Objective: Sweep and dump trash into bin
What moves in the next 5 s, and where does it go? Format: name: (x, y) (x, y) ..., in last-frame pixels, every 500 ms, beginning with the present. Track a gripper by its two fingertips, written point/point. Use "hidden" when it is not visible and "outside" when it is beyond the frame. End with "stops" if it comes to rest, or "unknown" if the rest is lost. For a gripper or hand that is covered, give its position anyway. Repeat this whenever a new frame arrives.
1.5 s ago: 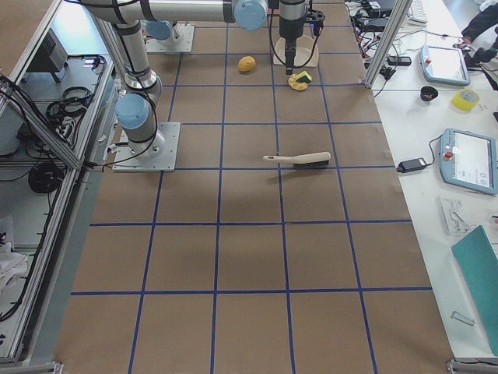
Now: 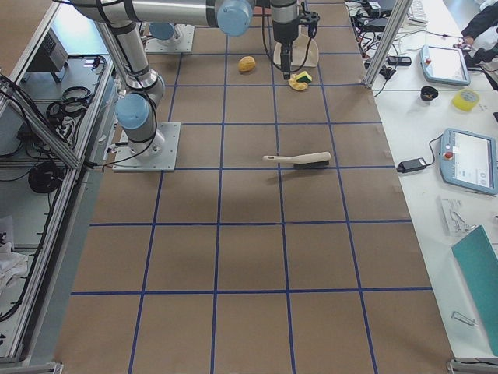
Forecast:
beige hand brush with black bristles: (302, 160) (302, 160) (302, 160) (302, 160) (302, 160) (302, 159) (302, 148) (301, 123) (300, 97) (301, 80) (303, 64)
beige dustpan: (296, 48) (296, 48) (296, 48) (296, 48) (296, 48) (296, 48) (298, 49) (303, 50) (308, 51) stops
yellow and green sponge: (303, 77) (303, 77) (303, 77) (303, 77) (303, 77) (303, 77) (303, 77) (303, 77) (303, 77) (304, 70) (305, 62)
yellow curved pastry piece: (296, 84) (296, 84) (296, 84) (296, 84) (296, 84) (296, 84) (296, 84) (296, 84) (296, 84) (297, 76) (298, 67)
robot's left gripper: outside outside (282, 6)/(299, 6) (289, 18)/(305, 17) (293, 22)/(310, 21) (294, 25)/(310, 23) (297, 27)/(307, 26) (302, 25)/(308, 24) (304, 28)/(309, 27) (302, 31)/(308, 31) (302, 32)/(308, 31)
robot's right gripper: (292, 73)/(290, 88) (286, 115)/(289, 132) (282, 143)/(287, 160) (278, 152)/(283, 169) (273, 152)/(278, 169) (274, 157)/(276, 166) (278, 152)/(279, 157) (282, 112)/(282, 116) (277, 89)/(276, 93) (276, 75)/(275, 79) (281, 58)/(279, 62)

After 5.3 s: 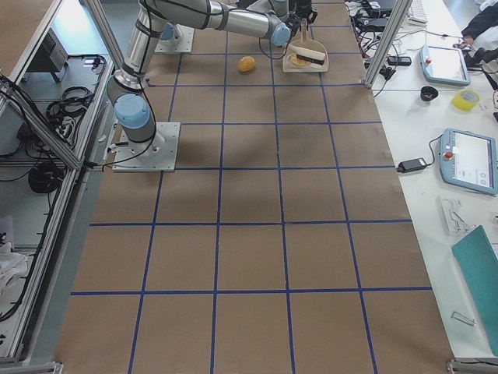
beige hand brush with black bristles: (304, 54) (295, 59) (282, 63) (259, 66) (258, 64) (258, 62) (261, 59) (266, 53) (289, 75) (312, 97) (321, 116)
beige dustpan: (306, 54) (297, 50) (287, 46) (271, 45) (267, 46) (264, 47) (262, 48) (263, 48) (271, 31) (278, 15) (282, 7)
orange potato-shaped lump: (247, 64) (247, 64) (246, 64) (245, 65) (245, 61) (246, 58) (247, 54) (248, 51) (256, 34) (263, 18) (267, 9)
yellow and green sponge: (305, 57) (298, 50) (287, 45) (271, 44) (268, 44) (265, 45) (265, 46) (267, 45) (275, 29) (282, 14) (286, 5)
yellow curved pastry piece: (298, 62) (291, 55) (281, 50) (265, 49) (262, 50) (259, 50) (258, 50) (259, 48) (267, 34) (276, 19) (280, 12)
robot's left gripper: (302, 32)/(308, 31) (300, 28)/(306, 27) (289, 23)/(295, 24) (275, 22)/(281, 22) (267, 20)/(272, 21) (266, 23)/(272, 24) (267, 24)/(273, 25) (268, 25)/(274, 25) (272, 21)/(278, 22) (282, 2)/(288, 2) outside
robot's right gripper: (282, 44)/(280, 48) (278, 43)/(276, 47) (258, 53)/(256, 56) (236, 53)/(234, 55) (227, 48)/(224, 50) (231, 48)/(229, 50) (240, 43)/(237, 45) (244, 37)/(242, 41) (254, 51)/(252, 54) (282, 75)/(281, 79) (296, 118)/(296, 123)

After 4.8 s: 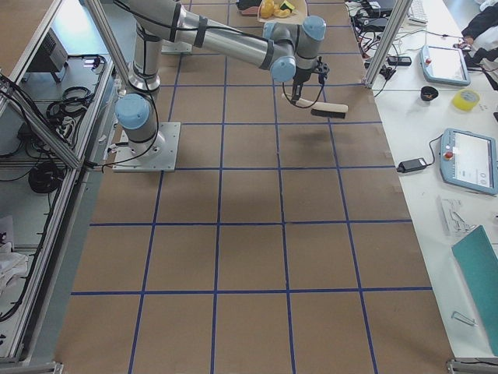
beige hand brush with black bristles: (324, 108) (319, 124) (314, 139) (309, 155) (305, 157) (302, 158) stops
robot's right gripper: (293, 99)/(293, 103) (293, 134)/(293, 139) (282, 147)/(283, 152) (280, 149)/(280, 154) (279, 150)/(280, 155) (279, 150)/(280, 162) (279, 146)/(280, 159) (257, 111)/(257, 127) (258, 73)/(257, 90) (280, 57)/(279, 72) (271, 50)/(273, 62)

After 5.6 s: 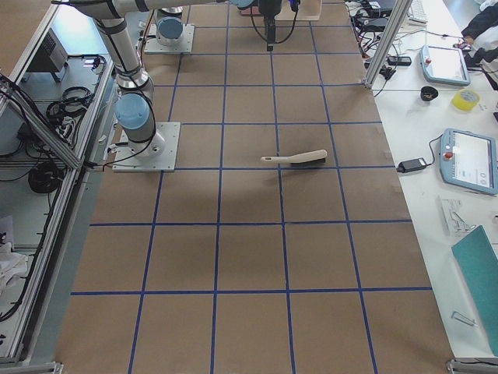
beige dustpan: (298, 5) (300, 28) (299, 37) (298, 42) stops
robot's left gripper: outside (298, 5)/(304, 4) (296, 17)/(301, 17) (298, 23)/(304, 22) (298, 24)/(304, 23) (296, 19)/(308, 19) (299, 2)/(312, 5) outside outside/(286, 2) outside outside
robot's right gripper: (266, 33)/(267, 49) (263, 30)/(264, 47) (261, 33)/(261, 50) (258, 38)/(258, 55) (260, 35)/(260, 52) (262, 34)/(263, 51) (265, 32)/(266, 49) stops

